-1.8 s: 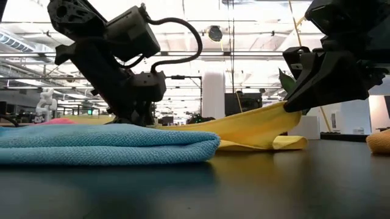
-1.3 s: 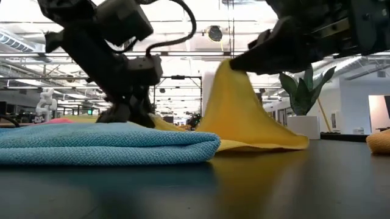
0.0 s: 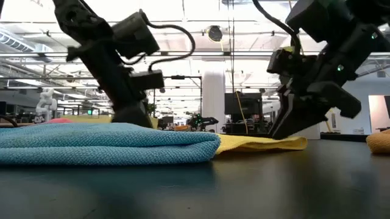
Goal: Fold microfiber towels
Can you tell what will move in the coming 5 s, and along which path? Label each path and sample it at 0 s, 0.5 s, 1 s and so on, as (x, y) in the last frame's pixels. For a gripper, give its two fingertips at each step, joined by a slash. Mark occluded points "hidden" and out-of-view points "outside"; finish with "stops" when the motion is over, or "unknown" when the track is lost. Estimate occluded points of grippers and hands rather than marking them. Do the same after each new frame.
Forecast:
yellow microfiber towel: (218, 141) (218, 141) (219, 139) (231, 134) (244, 130) (251, 131) (251, 135) (251, 139) stops
left gripper: (149, 135)/(153, 133) (149, 135)/(153, 133) (143, 136)/(147, 134) (154, 135)/(157, 133) (155, 136)/(158, 134) (174, 134)/(177, 132) (171, 132)/(177, 129) (168, 130)/(176, 126) (145, 124)/(150, 121) (147, 118)/(150, 114) (161, 126)/(167, 117)
right gripper: (275, 139)/(269, 136) (267, 114)/(264, 110) (274, 134)/(271, 131) (268, 112)/(264, 108) (277, 104)/(273, 100) (285, 105)/(282, 102) (275, 112)/(272, 109) (265, 119)/(262, 116) (216, 125)/(212, 121) (189, 130)/(185, 126) (189, 128)/(186, 124)

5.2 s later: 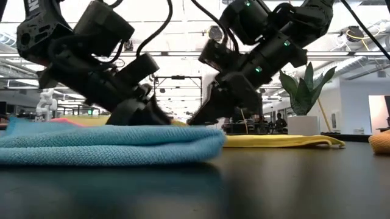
yellow microfiber towel: (251, 139) (251, 138) (245, 136) (240, 133) (238, 130) (238, 126) (234, 113) (230, 115) (234, 126) (240, 134) (245, 135)
left gripper: (165, 133)/(172, 122) (180, 128)/(178, 122) (177, 121)/(176, 115) (173, 113)/(175, 109) (180, 105)/(183, 101) (195, 96)/(197, 92) (185, 74)/(187, 71) (180, 82)/(184, 76) (180, 100)/(184, 96) (179, 114)/(182, 111) (177, 116)/(180, 113)
right gripper: (191, 126)/(187, 122) (191, 125)/(188, 121) (248, 135)/(241, 129) (306, 145)/(293, 137) (323, 136)/(313, 129) (314, 116)/(310, 111) (284, 85)/(281, 81) (271, 85)/(267, 82) (281, 113)/(278, 109) (297, 135)/(294, 131) (313, 137)/(310, 134)

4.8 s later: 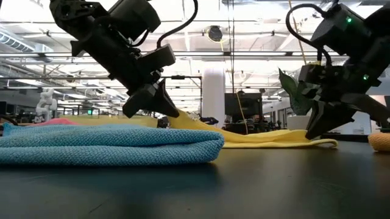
yellow microfiber towel: (244, 136) (246, 134) (248, 133) (250, 133) (253, 135) (255, 137) (257, 139) (260, 141) (260, 141) (259, 141) (247, 141)
left gripper: (177, 117)/(179, 114) (178, 115)/(181, 111) (180, 112)/(182, 108) (174, 117)/(176, 113) (166, 126)/(169, 124) (164, 132)/(167, 129) (165, 133)/(168, 130) (166, 134)/(169, 131) (173, 118)/(182, 115) (173, 123)/(182, 121) (168, 132)/(173, 130)
right gripper: (309, 139)/(306, 136) (320, 135)/(316, 131) (330, 130)/(326, 126) (333, 129)/(328, 125) (334, 129)/(330, 125) (343, 132)/(338, 129) (353, 136)/(349, 133) (364, 141)/(359, 137) (362, 123)/(349, 125) (346, 126)/(332, 126) (303, 130)/(298, 127)

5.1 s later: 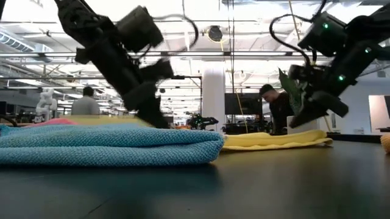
yellow microfiber towel: (244, 141) (244, 141) (236, 141) (227, 142) (219, 142) (230, 142) (235, 141) stops
left gripper: (167, 131)/(171, 129) (179, 131)/(183, 129) (178, 132)/(182, 130) (177, 133)/(181, 131) (175, 134)/(180, 132) (174, 132)/(178, 130) (192, 122)/(195, 119) stops
right gripper: (292, 128)/(289, 125) (308, 134)/(304, 131) (290, 133)/(286, 130) (272, 132)/(268, 129) (254, 130)/(250, 127) (280, 132)/(276, 129) (282, 109)/(279, 106) (308, 130)/(304, 127) (311, 139)/(307, 136) (309, 134)/(305, 131) (306, 126)/(302, 123)

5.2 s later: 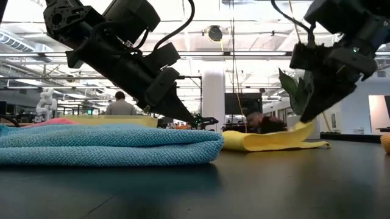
yellow microfiber towel: (238, 139) (238, 138) (238, 137) (239, 138) (242, 139) (243, 139) (244, 140) (245, 140) (239, 141) (245, 142) (254, 146)
blue microfiber towel: (109, 145) (109, 145) (109, 145) (109, 145) (109, 145) (109, 145) (109, 145) (109, 145) (109, 145) (109, 145) (90, 147)
left gripper: (193, 123)/(196, 120) (193, 123)/(196, 120) (193, 123)/(196, 120) (193, 124)/(196, 121) (192, 125)/(195, 122) (195, 125)/(198, 122) (218, 123)/(221, 120) (240, 121)/(244, 118) (210, 139)/(214, 136) (204, 125)/(208, 122) (197, 133)/(202, 128)
right gripper: (304, 123)/(300, 120) (297, 114)/(293, 110) (289, 105)/(285, 101) (300, 114)/(296, 110) (315, 125)/(310, 122) (317, 127)/(309, 122) (310, 124)/(302, 120) (303, 122)/(296, 117) (299, 145)/(289, 138) (277, 116)/(273, 113) (277, 111)/(274, 108)

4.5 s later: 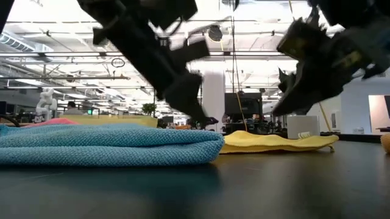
yellow microfiber towel: (245, 142) (254, 146) (259, 148) stops
blue microfiber towel: (109, 145) (90, 147) (79, 148) stops
left gripper: (204, 125)/(208, 122) (197, 133)/(202, 128) (191, 133)/(195, 128) (183, 122)/(187, 118) (182, 117)/(186, 114) stops
right gripper: (277, 116)/(273, 113) (277, 111)/(274, 108) (272, 115)/(269, 111) (259, 131)/(254, 127) (246, 131)/(243, 128) (246, 125)/(243, 121) (253, 132)/(249, 128) (259, 135)/(254, 131) (254, 132)/(249, 128) (250, 130)/(244, 125) (245, 127)/(239, 122)

